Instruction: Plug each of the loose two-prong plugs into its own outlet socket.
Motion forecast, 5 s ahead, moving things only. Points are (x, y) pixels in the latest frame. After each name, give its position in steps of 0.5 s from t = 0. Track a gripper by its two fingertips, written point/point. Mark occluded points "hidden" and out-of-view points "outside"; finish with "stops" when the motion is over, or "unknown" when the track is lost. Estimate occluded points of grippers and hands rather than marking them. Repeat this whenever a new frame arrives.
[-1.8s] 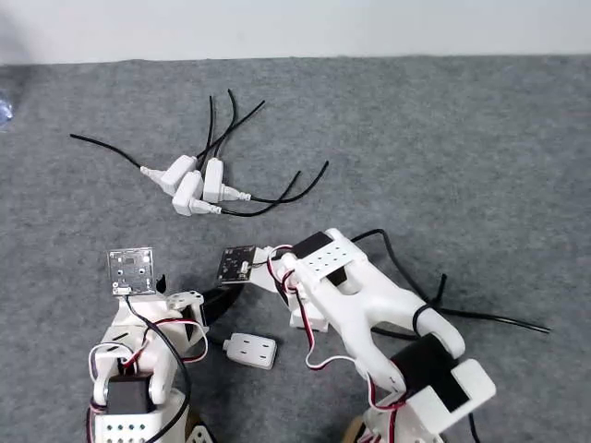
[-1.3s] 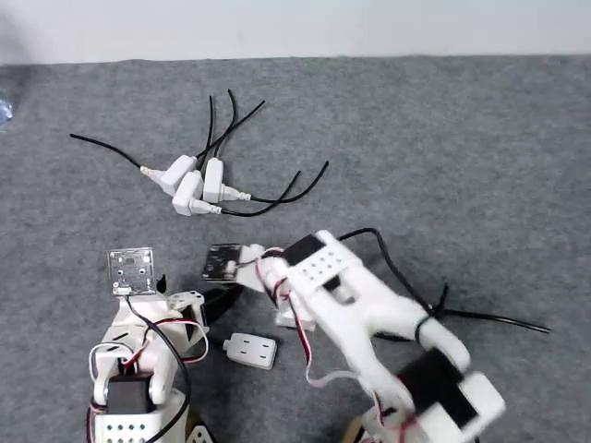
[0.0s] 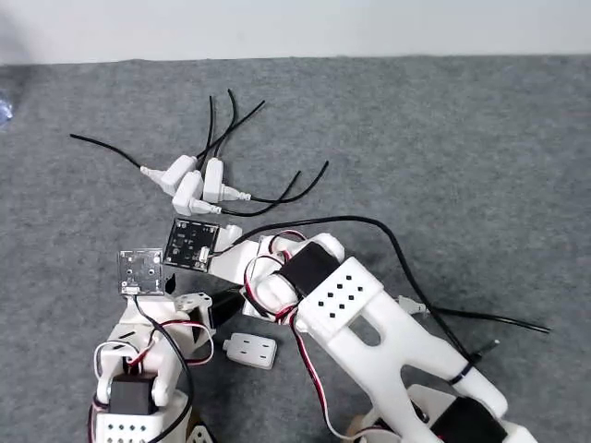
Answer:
left gripper: (175, 274)/(246, 289) (139, 279)/(209, 275) (139, 278)/(217, 269) (139, 278)/(217, 269) (139, 278)/(218, 269) (139, 278)/(217, 269) (143, 278)/(218, 279) (164, 279)/(225, 327) (196, 293)/(237, 355) (231, 309)/(249, 377) (240, 316)/(246, 362)
right gripper: (239, 301)/(247, 286) (242, 323)/(249, 308) (235, 345)/(240, 330) (234, 345)/(239, 330) (235, 349)/(240, 333) (239, 347)/(250, 320) (261, 333)/(282, 300) (355, 275)/(397, 256) (395, 240)/(453, 232) (421, 210)/(494, 212) (416, 217)/(487, 221)

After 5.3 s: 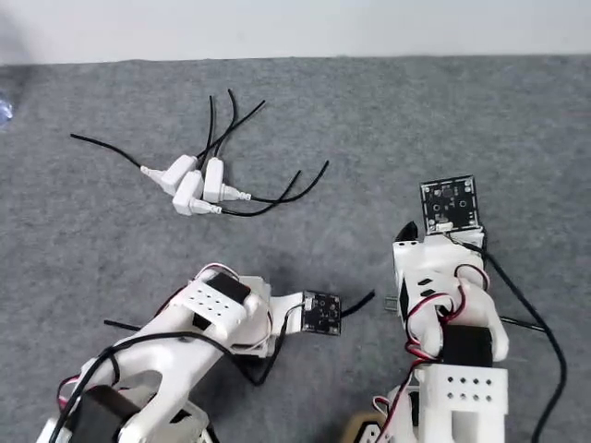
white outlet socket with black cord: (243, 340) (185, 251) hidden hidden (126, 183) stops
white two-prong plug with black cord: (286, 329) (231, 231) (177, 186) (146, 159) stops
left gripper: (246, 319)/(244, 353) (192, 233)/(196, 266) (148, 188)/(177, 215) (90, 160)/(135, 179) (42, 157)/(88, 171) outside outside outside outside outside outside
right gripper: (413, 221)/(482, 226) (409, 224)/(474, 222) (402, 224)/(464, 220) (388, 231)/(448, 218) (372, 242)/(432, 220) (368, 247)/(428, 222) (362, 251)/(421, 220) (361, 251)/(420, 220) (357, 257)/(415, 221) (350, 265)/(408, 223) (350, 265)/(408, 222)

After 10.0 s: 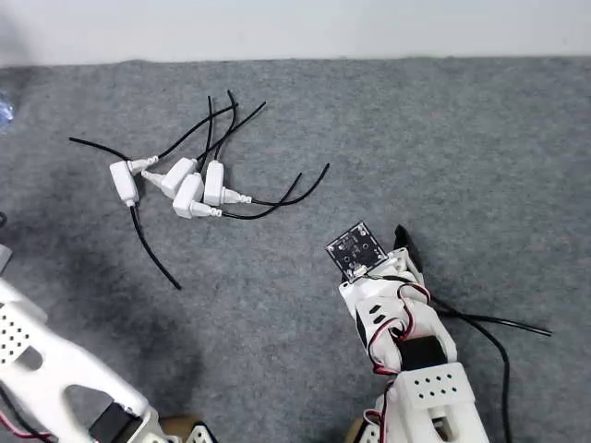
left gripper: outside outside outside outside outside outside (139, 218)/(153, 244) (235, 289)/(243, 317) (253, 316)/(253, 345) (255, 314)/(262, 360) (197, 298)/(231, 326)
right gripper: (344, 271)/(399, 224) (344, 271)/(399, 224) (344, 271)/(399, 224) (344, 271)/(399, 224) (344, 271)/(399, 224) (344, 271)/(399, 224) (351, 267)/(407, 223) (367, 257)/(428, 219) (373, 255)/(436, 218) (373, 255)/(436, 218) (376, 277)/(434, 233)

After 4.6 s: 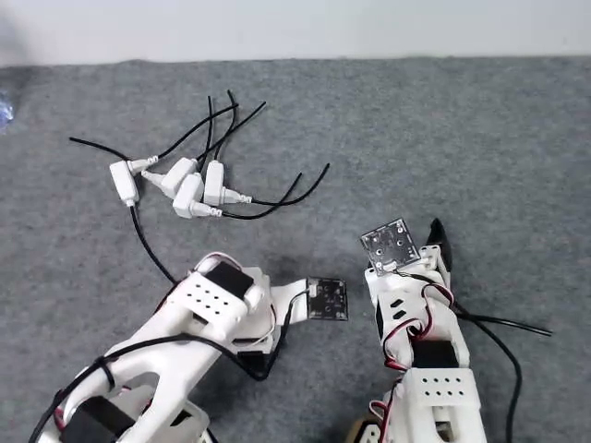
white two-prong plug with black cord: (426, 312) (426, 312) (426, 312) (426, 312) (426, 312) (417, 311) (371, 304) (325, 297) (297, 293) hidden hidden
left gripper: (255, 314)/(264, 364) (182, 294)/(223, 317) (126, 288)/(191, 292) (104, 296)/(178, 294) (104, 293)/(178, 290) (115, 286)/(187, 289) (147, 274)/(215, 281) (178, 262)/(242, 273) (196, 255)/(257, 269) (195, 255)/(254, 270) (194, 256)/(251, 271)
right gripper: (373, 255)/(436, 218) (377, 282)/(434, 236) (387, 310)/(430, 256) (402, 328)/(421, 274) (407, 326)/(413, 288) (399, 317)/(402, 300) (349, 307)/(355, 290) (300, 296)/(307, 281) (266, 288)/(275, 273) (258, 282)/(267, 268) (249, 277)/(258, 262)

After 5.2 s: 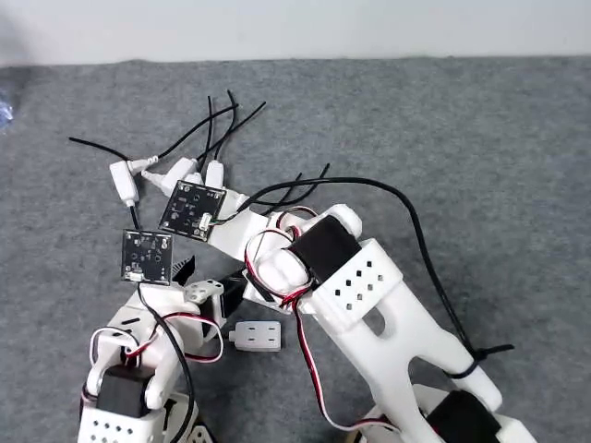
white two-prong plug with black cord: hidden hidden (280, 268) (321, 277) hidden hidden hidden (301, 275) hidden hidden hidden
left gripper: (194, 256)/(249, 271) (163, 258)/(221, 259) (140, 262)/(199, 253) (128, 269)/(186, 258) (126, 271)/(184, 260) (127, 272)/(185, 261) (127, 272)/(186, 261) (144, 266)/(203, 258) (181, 251)/(239, 266) (189, 249)/(245, 268) (188, 250)/(243, 268)
right gripper: (246, 275)/(255, 260) (248, 269)/(257, 255) (266, 269)/(275, 255) (307, 278)/(316, 263) (308, 278)/(317, 263) (299, 276)/(308, 261) (292, 274)/(301, 259) (284, 273)/(294, 259) (249, 278)/(258, 263) (241, 284)/(252, 263) (241, 290)/(256, 261)

